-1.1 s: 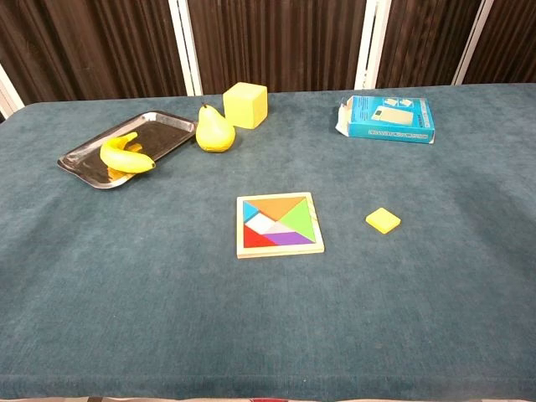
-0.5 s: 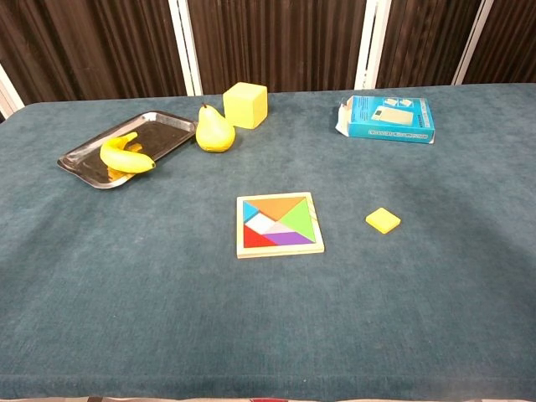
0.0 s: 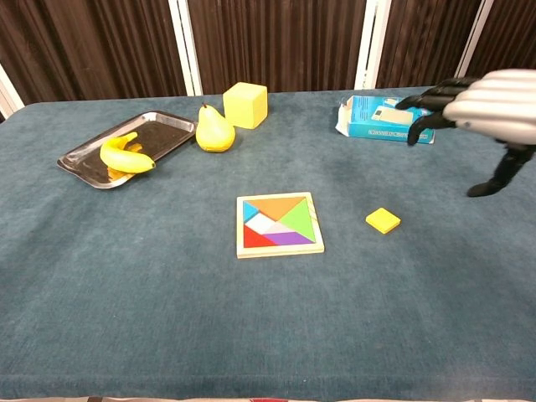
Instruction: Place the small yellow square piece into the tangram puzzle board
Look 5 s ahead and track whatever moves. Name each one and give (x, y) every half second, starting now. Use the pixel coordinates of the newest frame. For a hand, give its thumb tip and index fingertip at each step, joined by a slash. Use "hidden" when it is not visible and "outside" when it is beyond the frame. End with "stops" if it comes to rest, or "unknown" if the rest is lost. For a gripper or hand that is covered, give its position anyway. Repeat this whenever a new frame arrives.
small yellow square piece: (383, 220) (383, 220) (383, 220) (382, 219) (375, 212) (322, 183) (274, 201) (262, 209) (259, 215) stops
silver robot hand with black fingers: (469, 193)/(411, 143) (413, 218)/(379, 189) (390, 230)/(363, 208) (387, 232)/(367, 214) (379, 225)/(361, 207) (327, 196)/(307, 177) (279, 214)/(260, 196) (266, 222)/(248, 204) (262, 227)/(245, 209) stops

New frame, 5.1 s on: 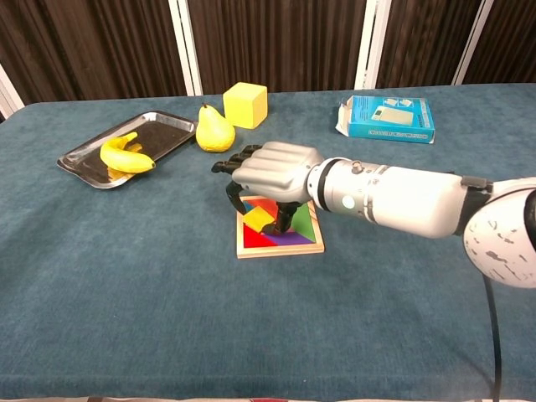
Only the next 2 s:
silver robot hand with black fingers: (263, 229)/(244, 214) (267, 225)/(245, 208) (273, 227)/(250, 211) (277, 222)/(245, 195) (280, 210)/(233, 168)

